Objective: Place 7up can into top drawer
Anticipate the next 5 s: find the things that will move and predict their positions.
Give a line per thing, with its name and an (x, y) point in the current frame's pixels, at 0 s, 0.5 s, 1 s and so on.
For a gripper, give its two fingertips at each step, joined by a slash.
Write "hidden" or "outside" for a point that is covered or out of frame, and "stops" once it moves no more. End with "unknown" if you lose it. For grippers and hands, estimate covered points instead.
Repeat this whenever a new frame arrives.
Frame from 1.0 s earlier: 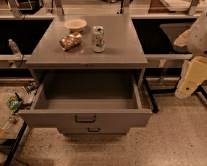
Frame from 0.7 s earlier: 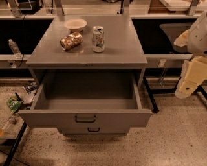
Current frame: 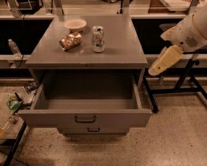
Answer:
silver 7up can: (98, 39) (98, 39) (98, 39) (98, 39) (98, 39) (98, 39) (98, 39) (99, 39) (102, 41) (106, 44) (109, 52)
robot gripper: (151, 73)/(162, 36) (133, 52)/(150, 24) (121, 47)/(140, 24) (113, 49)/(133, 30) (106, 47)/(127, 31) (100, 45)/(120, 30) (90, 44)/(109, 29) (91, 42)/(101, 33) (94, 43)/(101, 35) (98, 47)/(106, 39) (101, 54)/(108, 45)

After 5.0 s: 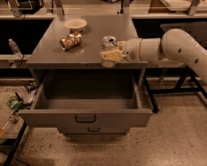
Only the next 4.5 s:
silver 7up can: (109, 52) (107, 67) (105, 76) (103, 82) (100, 86) (96, 91) (96, 95) stops
robot gripper: (101, 54)/(108, 45) (99, 71)/(107, 60) (97, 80)/(105, 69) (96, 86)/(103, 75) (93, 91)/(100, 79) (91, 96)/(97, 84) (90, 99)/(98, 85) (91, 103)/(102, 83) (96, 101)/(108, 84) (107, 94)/(116, 83)

